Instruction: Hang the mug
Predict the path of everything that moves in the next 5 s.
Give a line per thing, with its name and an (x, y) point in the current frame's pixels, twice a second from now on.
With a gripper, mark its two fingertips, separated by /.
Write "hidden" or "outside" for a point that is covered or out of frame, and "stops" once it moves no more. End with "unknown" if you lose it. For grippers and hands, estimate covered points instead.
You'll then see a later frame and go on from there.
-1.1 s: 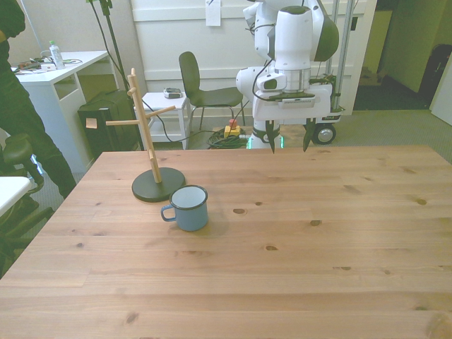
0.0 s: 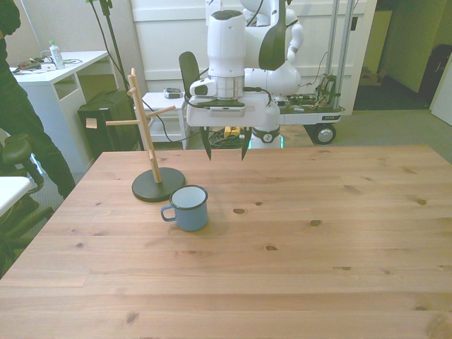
blue enamel mug: (188, 208) (188, 208) (188, 208) (188, 208) (188, 208) (188, 208) (183, 206) (180, 203) (177, 195) (171, 176) (176, 170)
black two-finger gripper: (210, 160)/(242, 160) (189, 160)/(223, 160) (173, 165)/(208, 167) (174, 180)/(210, 182) (181, 190)/(214, 190) (187, 195)/(212, 196) (193, 197)/(204, 197) (194, 196)/(199, 196) (191, 190)/(195, 190) (187, 170)/(190, 171) (193, 164)/(196, 165)

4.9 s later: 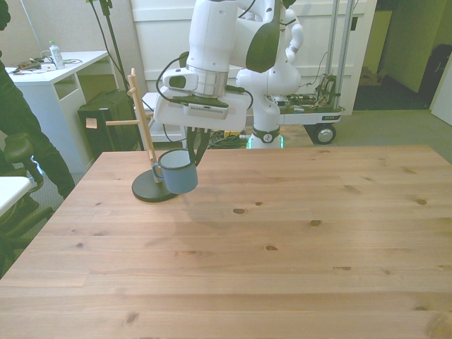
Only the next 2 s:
blue enamel mug: (177, 171) (173, 166) stops
black two-finger gripper: (194, 165)/(196, 166) (190, 160)/(193, 161) stops

